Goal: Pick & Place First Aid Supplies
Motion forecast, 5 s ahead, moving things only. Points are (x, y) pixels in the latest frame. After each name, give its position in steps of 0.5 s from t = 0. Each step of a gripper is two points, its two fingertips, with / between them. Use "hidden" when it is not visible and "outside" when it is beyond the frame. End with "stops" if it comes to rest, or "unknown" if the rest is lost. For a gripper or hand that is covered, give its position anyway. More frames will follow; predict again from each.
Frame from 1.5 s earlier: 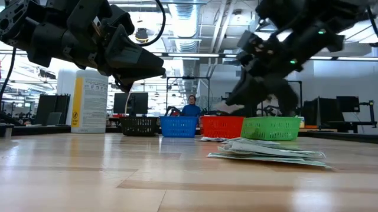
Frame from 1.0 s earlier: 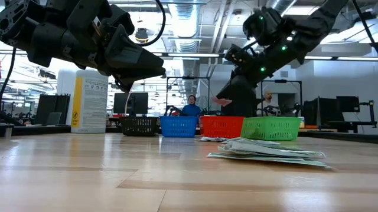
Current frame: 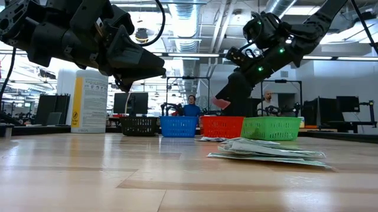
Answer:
small white packet: hidden hidden hidden hidden hidden hidden hidden hidden hidden (254, 132) (244, 115)
robot's right gripper: (216, 97)/(217, 97) (216, 98)/(217, 97) (216, 97)/(218, 96) (222, 103)/(219, 100) (273, 131)/(265, 127) (267, 133)/(261, 129) (270, 152)/(264, 148) (270, 144)/(267, 143) (267, 142)/(267, 142) (257, 123)/(257, 123) (252, 114)/(252, 114)

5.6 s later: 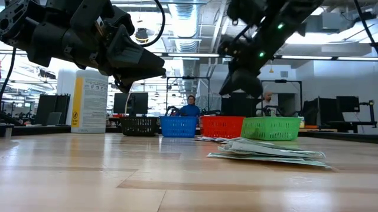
robot's right gripper: (221, 93)/(221, 93) (219, 97)/(219, 97) (219, 98)/(220, 97) (229, 102)/(229, 100) (267, 119)/(261, 118) (262, 125)/(257, 123) (260, 126)/(255, 125) (260, 127)/(255, 125) (260, 127)/(255, 126) (259, 128)/(254, 127) (268, 141)/(264, 140)

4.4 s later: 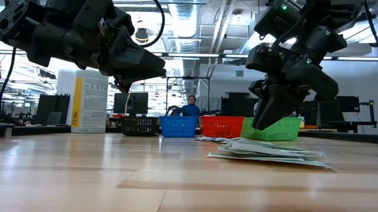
robot's right gripper: (258, 128)/(254, 127) (268, 140)/(263, 138) (268, 143)/(265, 142) (271, 144)/(266, 143) (267, 142)/(263, 141) (267, 141)/(264, 141) (265, 141)/(261, 140) (265, 155)/(261, 152) (260, 154)/(257, 152) (259, 152)/(257, 150) (263, 145)/(260, 144)

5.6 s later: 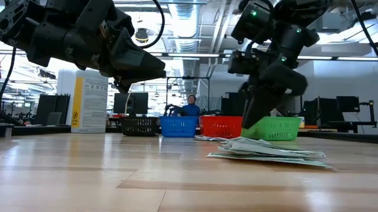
white and blue wipe packet: hidden hidden hidden (250, 139) (250, 128) (228, 91) hidden hidden hidden hidden hidden
robot's right gripper: (247, 127)/(245, 127) (256, 131)/(252, 131) (258, 142)/(253, 140) (260, 147)/(258, 146) (257, 131)/(257, 130) (224, 88)/(224, 87) (217, 101)/(219, 100) (213, 99)/(216, 97) (227, 107)/(222, 105) (239, 148)/(232, 144) (240, 158)/(235, 154)

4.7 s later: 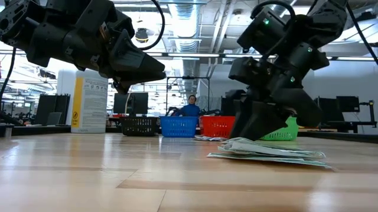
square beige bandage packet: hidden (230, 139) (232, 114) (226, 90) (221, 82) (222, 86) (219, 99) hidden hidden hidden hidden
robot's right gripper: (238, 148)/(231, 144) (240, 159)/(238, 157) (232, 117)/(232, 117) (223, 70)/(223, 70) (218, 74)/(218, 74) (218, 77)/(218, 77) (214, 92)/(214, 92) (213, 97)/(214, 97) (212, 102)/(214, 98) (235, 122)/(230, 117) (243, 131)/(239, 127)

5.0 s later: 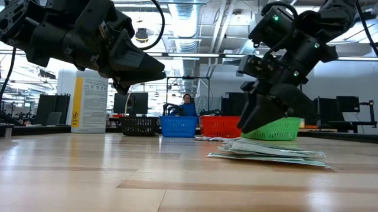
robot's right gripper: (243, 131)/(239, 127) (236, 129)/(234, 125) (232, 149)/(230, 144) (233, 155)/(232, 153) (232, 142)/(232, 142) (234, 108)/(234, 108) (240, 142)/(238, 140) (239, 141)/(237, 138) (241, 156)/(240, 155) (241, 122)/(241, 122) (240, 118)/(239, 117)

